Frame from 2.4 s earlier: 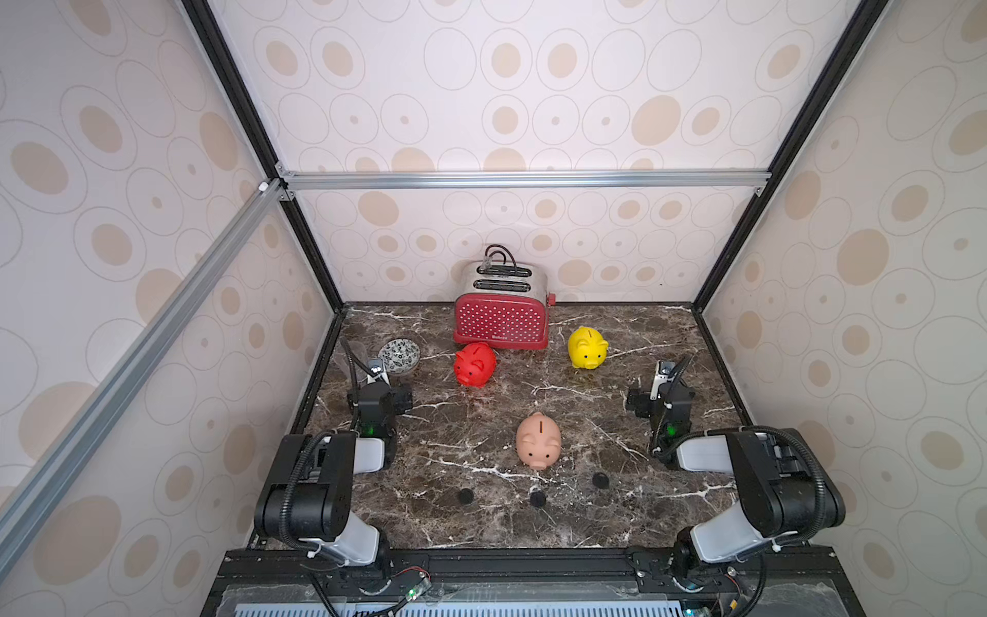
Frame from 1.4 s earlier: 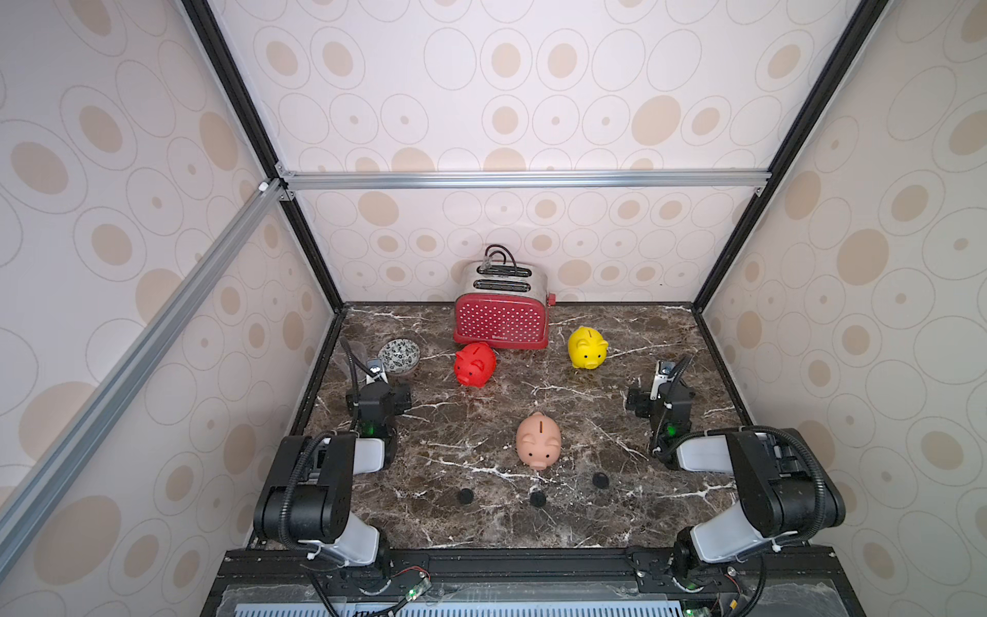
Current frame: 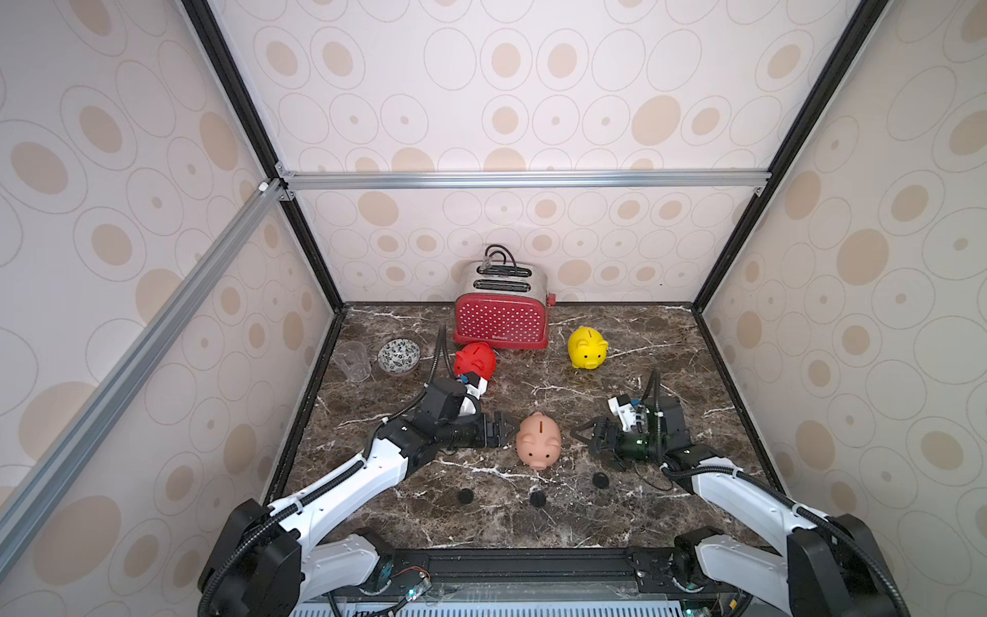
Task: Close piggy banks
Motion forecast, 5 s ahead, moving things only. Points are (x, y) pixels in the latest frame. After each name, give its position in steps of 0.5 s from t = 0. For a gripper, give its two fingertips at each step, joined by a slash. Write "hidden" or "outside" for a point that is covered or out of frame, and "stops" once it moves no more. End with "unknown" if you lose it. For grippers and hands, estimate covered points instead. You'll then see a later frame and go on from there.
robot's left gripper: (489, 430)/(518, 428) (504, 428)/(529, 424) (519, 429)/(544, 427) (522, 432)/(546, 430) (517, 440)/(544, 438) (521, 438)/(544, 435) (527, 435)/(548, 433) stops
robot's right gripper: (572, 432)/(589, 450) (554, 428)/(567, 447) (550, 422)/(559, 441) (550, 424)/(558, 444) (547, 427)/(554, 446) (546, 424)/(552, 445) (551, 425)/(562, 447) (552, 428)/(564, 451) (552, 426)/(565, 449) stops

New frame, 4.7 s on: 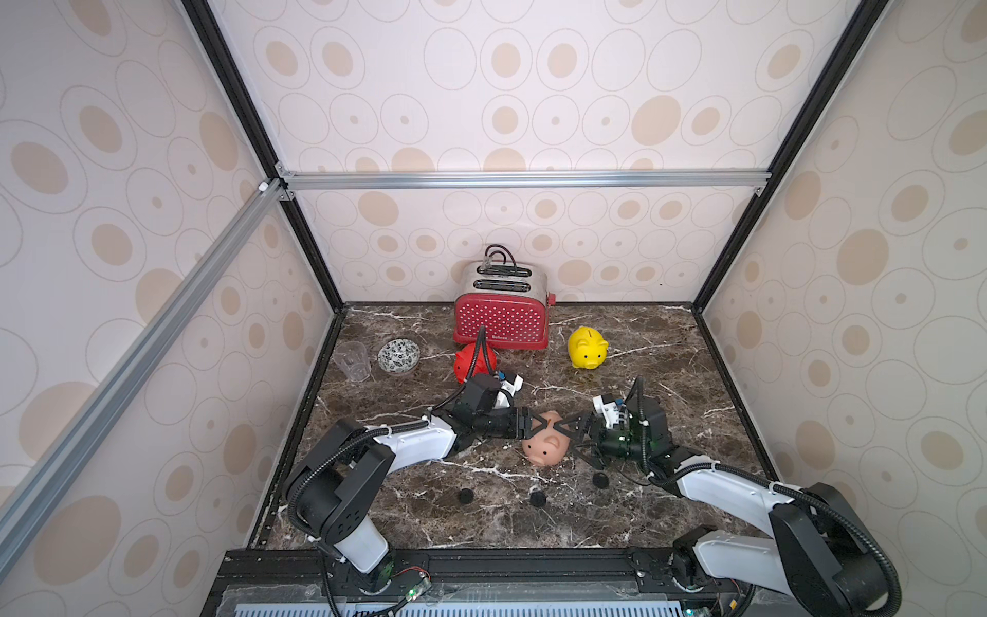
robot's left gripper: (527, 427)/(545, 427) (525, 429)/(543, 428) (525, 426)/(541, 426) (526, 425)/(542, 425) (526, 425)/(542, 424) (526, 424)/(541, 423) (522, 421)/(536, 420) (504, 433)/(519, 431) (499, 436)/(515, 434) (477, 448)/(496, 446) (485, 442)/(503, 439)
robot's right gripper: (554, 425)/(568, 447) (557, 424)/(570, 445) (558, 431)/(572, 454) (554, 426)/(564, 450) (550, 424)/(560, 449) (554, 422)/(564, 448) (551, 425)/(563, 449) (547, 415)/(558, 439) (545, 418)/(559, 441) (542, 416)/(556, 438) (537, 409)/(553, 428)

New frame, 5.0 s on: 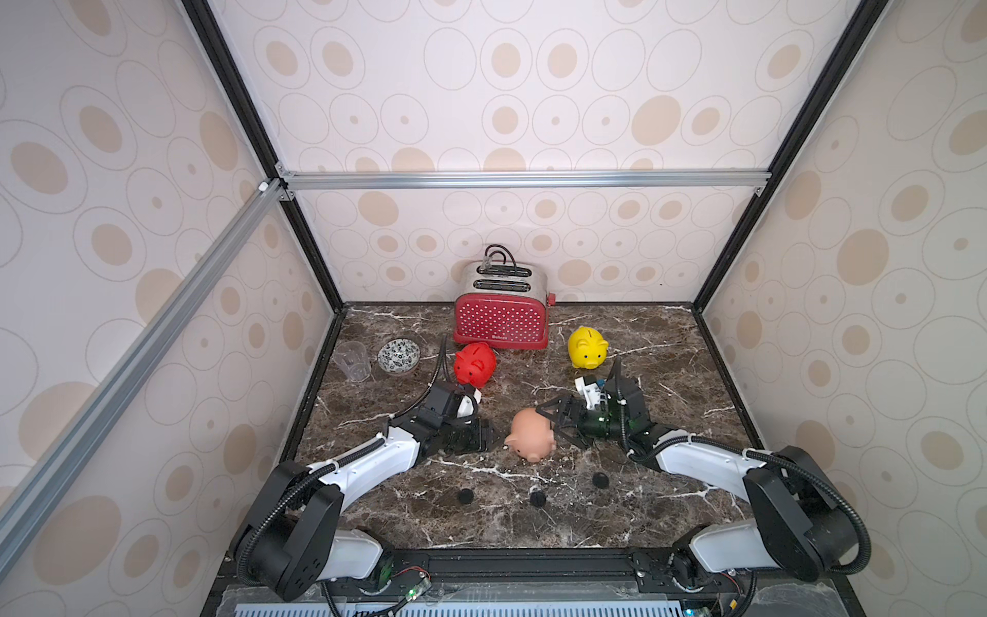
pink piggy bank: (531, 433) (531, 434) (535, 434) (540, 432) (541, 432) (544, 432) (544, 432) (544, 432) (548, 437) stops
robot's left gripper: (485, 442)/(503, 439) (499, 437)/(515, 434) (503, 435)/(518, 432) (502, 440)/(518, 436) (502, 441)/(518, 437) (498, 443)/(514, 440) (509, 465)/(526, 466) (514, 475)/(531, 476) (519, 469)/(537, 469) (509, 459)/(527, 458) (507, 450)/(527, 448)
robot's right gripper: (537, 409)/(553, 428) (527, 408)/(544, 428) (526, 410)/(545, 431) (521, 403)/(540, 423) (520, 399)/(545, 416) (530, 394)/(563, 401) (547, 388)/(573, 387) (550, 396)/(579, 394) (554, 411)/(583, 409) (563, 415)/(595, 413) (575, 425)/(610, 423)

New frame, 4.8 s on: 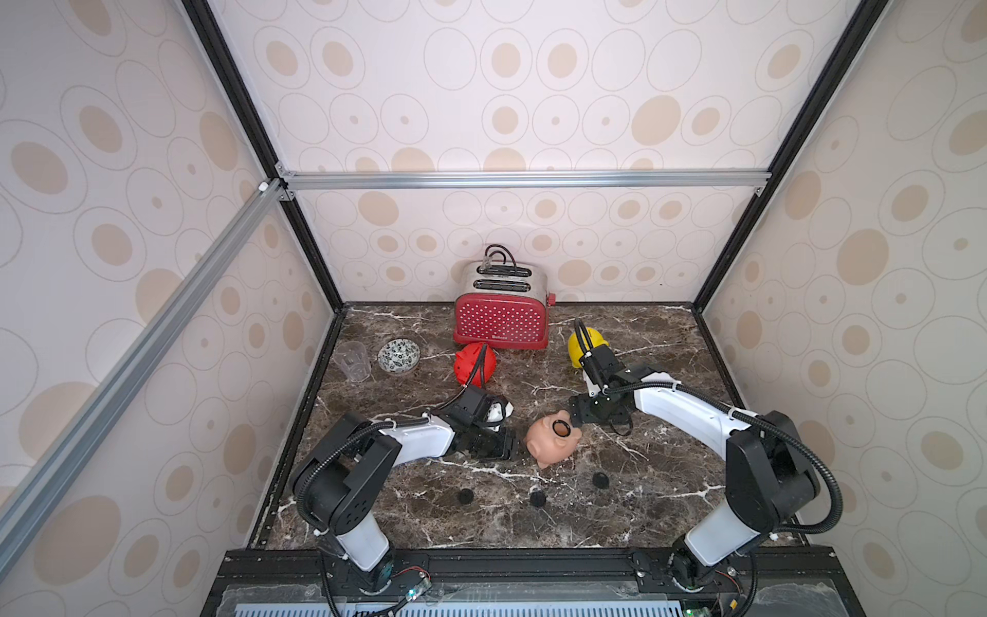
robot's left gripper: (509, 455)/(528, 453) (505, 440)/(525, 437) (496, 432)/(517, 431) (505, 467)/(525, 470) (521, 472)/(541, 473) (512, 457)/(533, 457) (508, 451)/(530, 451) (501, 444)/(524, 443) (499, 442)/(522, 441) (497, 440)/(521, 439) (485, 430)/(510, 430)
robot's right gripper: (572, 421)/(604, 419) (577, 433)/(616, 430) (585, 430)/(624, 428) (567, 401)/(604, 401) (562, 411)/(597, 413) (565, 421)/(600, 423) (567, 420)/(603, 422) (569, 432)/(605, 433) (568, 435)/(604, 437) (571, 433)/(608, 434) (587, 427)/(621, 429)

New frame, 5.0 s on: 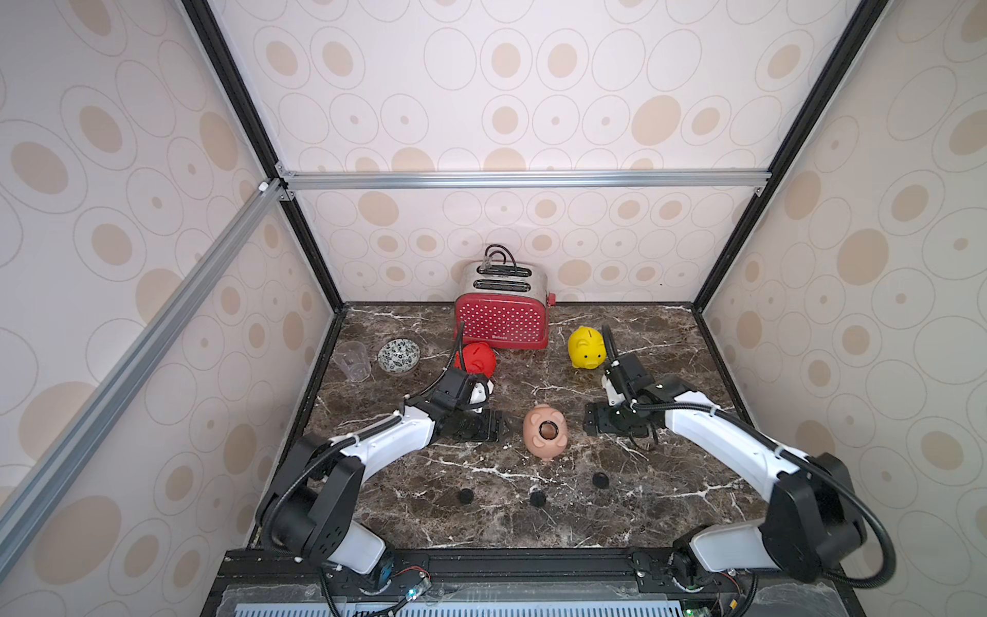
robot's left gripper: (486, 431)/(511, 431) (443, 416)/(474, 417) (392, 427)/(429, 428) (373, 428)/(413, 427) stops
robot's right gripper: (585, 427)/(620, 429) (574, 465)/(596, 459) (539, 490)/(559, 484) (532, 499)/(551, 493) (533, 501)/(542, 498) stops

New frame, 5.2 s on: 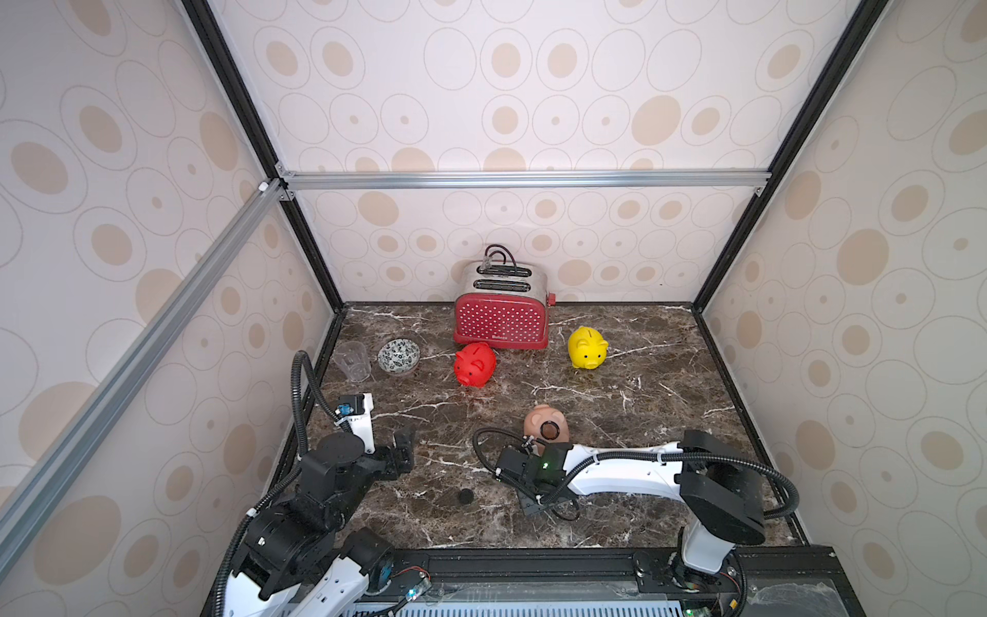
robot's left gripper: (370, 427)/(413, 426) (370, 427)/(413, 426) (398, 427)/(438, 429) (447, 431)/(480, 433) (467, 431)/(496, 432) (484, 428)/(509, 429) stops
robot's right gripper: (539, 496)/(540, 495) (537, 490)/(538, 490) (547, 463)/(548, 462) (568, 436)/(569, 435) (557, 432)/(558, 431) (554, 427)/(555, 426) (552, 428)/(553, 427) (552, 427)/(552, 427) (554, 428)/(554, 427) (549, 418)/(549, 418) (551, 428)/(552, 427)

